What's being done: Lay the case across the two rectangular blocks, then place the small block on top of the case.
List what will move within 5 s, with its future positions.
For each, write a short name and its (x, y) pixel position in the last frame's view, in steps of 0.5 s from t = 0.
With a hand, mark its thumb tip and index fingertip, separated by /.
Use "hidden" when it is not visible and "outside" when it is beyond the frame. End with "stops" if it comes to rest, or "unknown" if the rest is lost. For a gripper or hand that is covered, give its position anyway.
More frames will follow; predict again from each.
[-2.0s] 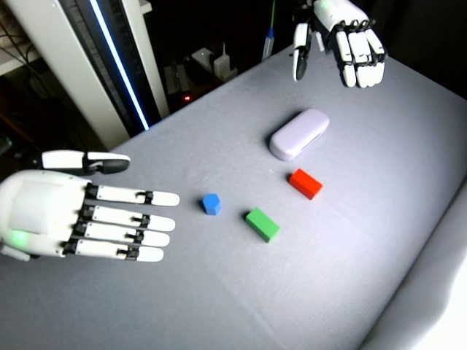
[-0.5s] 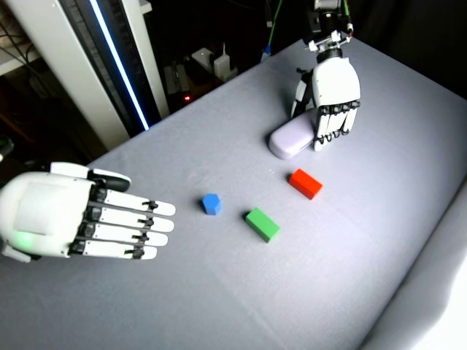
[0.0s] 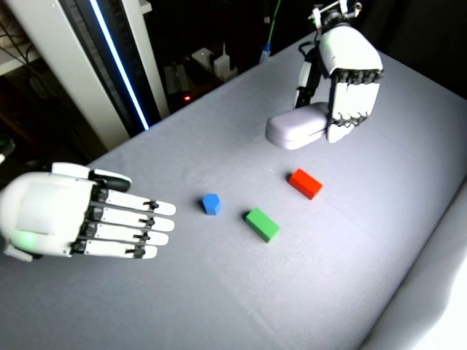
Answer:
lavender glasses case: (301, 125) (285, 174) (277, 191) (281, 193) stops
left robot hand: (131, 184)/(176, 210) (136, 184)/(182, 209) (139, 180)/(183, 206) (140, 181)/(184, 206) (140, 182)/(184, 206) (140, 181)/(185, 205) (139, 179)/(185, 202) (139, 176)/(185, 199) (142, 177)/(190, 193) (150, 180)/(200, 189) (159, 182)/(211, 184)
right robot hand: (298, 111)/(332, 141) (285, 155)/(315, 195) (274, 172)/(304, 211) (278, 174)/(309, 213) (274, 174)/(308, 214) (272, 161)/(313, 199) (269, 139)/(322, 173) (267, 117)/(331, 147) (266, 86)/(305, 89) (277, 78)/(328, 74) (287, 70)/(350, 59)

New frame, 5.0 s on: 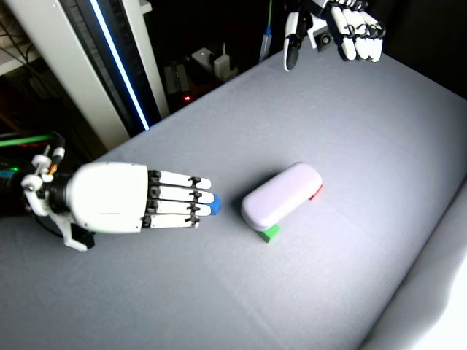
left robot hand: (159, 182)/(211, 184) (165, 185)/(215, 184) (185, 191)/(229, 189) (197, 201)/(234, 200) (203, 202)/(224, 202) (204, 199)/(222, 198) (218, 187)/(237, 184) (245, 177)/(266, 172) (266, 185)/(287, 180) (269, 195)/(289, 190) (268, 198)/(289, 194)
right robot hand: (287, 70)/(350, 59) (285, 72)/(350, 63) (281, 71)/(347, 63) (279, 71)/(346, 66) (280, 71)/(347, 67) (279, 72)/(344, 68) (280, 72)/(344, 69) (279, 74)/(342, 71) (277, 76)/(339, 74) stops

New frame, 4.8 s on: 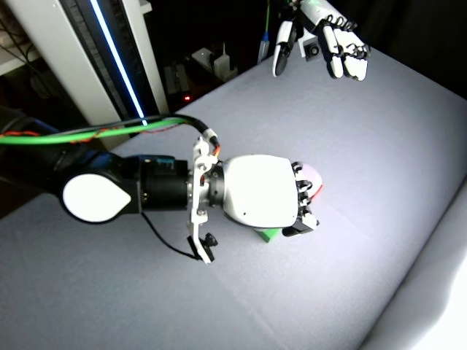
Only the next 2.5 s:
left robot hand: (269, 198)/(289, 194) (268, 199)/(289, 194) (268, 199)/(289, 195) (268, 193)/(309, 182) (256, 179)/(331, 159) (194, 160)/(255, 164)
right robot hand: (275, 77)/(338, 77) (275, 77)/(338, 78) (275, 77)/(338, 78) (275, 77)/(338, 78) (276, 72)/(340, 75) (278, 51)/(348, 62)

